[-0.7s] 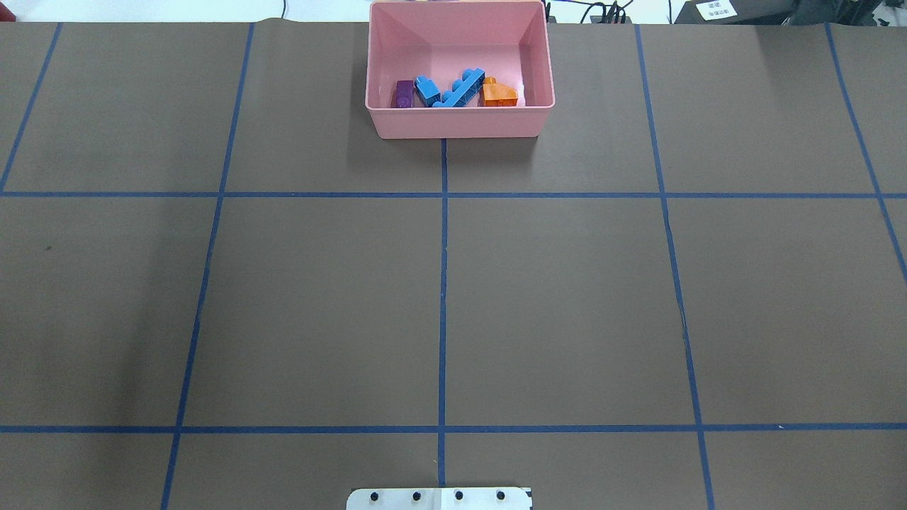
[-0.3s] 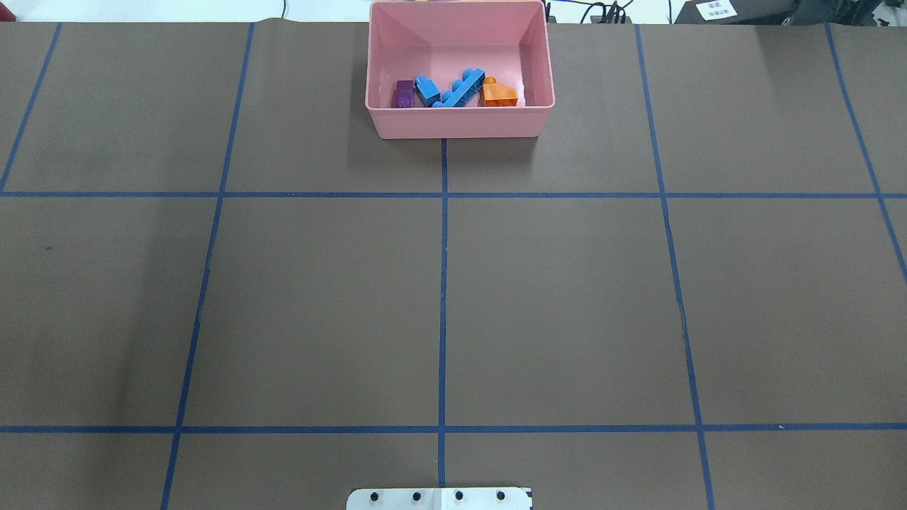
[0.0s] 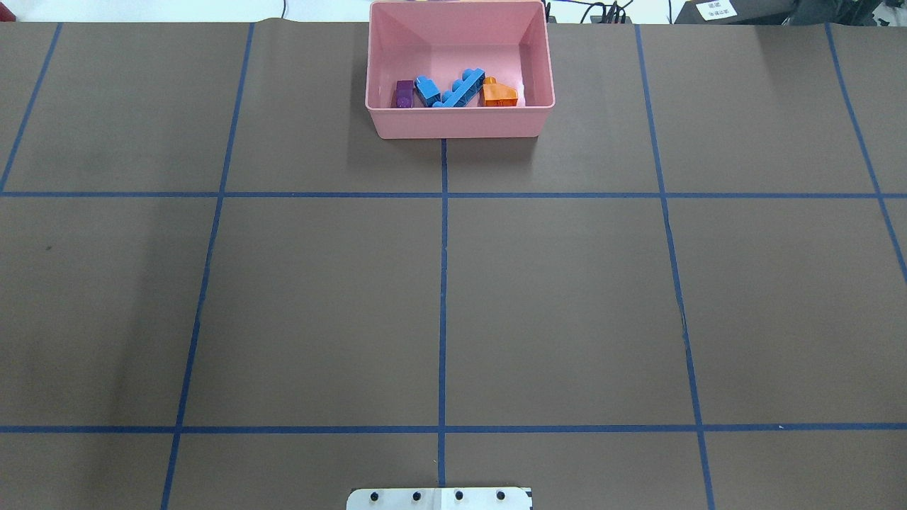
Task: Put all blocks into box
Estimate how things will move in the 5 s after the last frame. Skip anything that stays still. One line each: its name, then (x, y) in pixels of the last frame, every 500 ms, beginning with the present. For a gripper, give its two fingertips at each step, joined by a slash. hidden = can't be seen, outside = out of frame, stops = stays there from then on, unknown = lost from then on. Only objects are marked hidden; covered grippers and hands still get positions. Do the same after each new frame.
green block: hidden hidden hidden hidden hidden (548, 22) (525, 31) (519, 68) (504, 63) stops
robot's right gripper: outside outside outside (748, 113)/(767, 109) (599, 56)/(618, 53) (532, 21)/(552, 18) (521, 37)/(539, 36) (517, 41)/(547, 42) outside outside (806, 104)/(863, 95)

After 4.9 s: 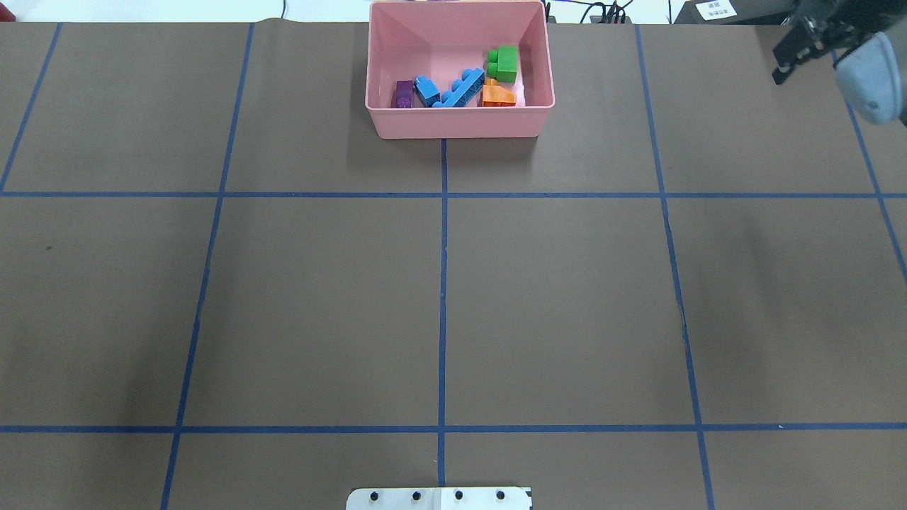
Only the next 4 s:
robot's right gripper: (779, 81)/(836, 73) outside outside outside outside outside outside outside outside

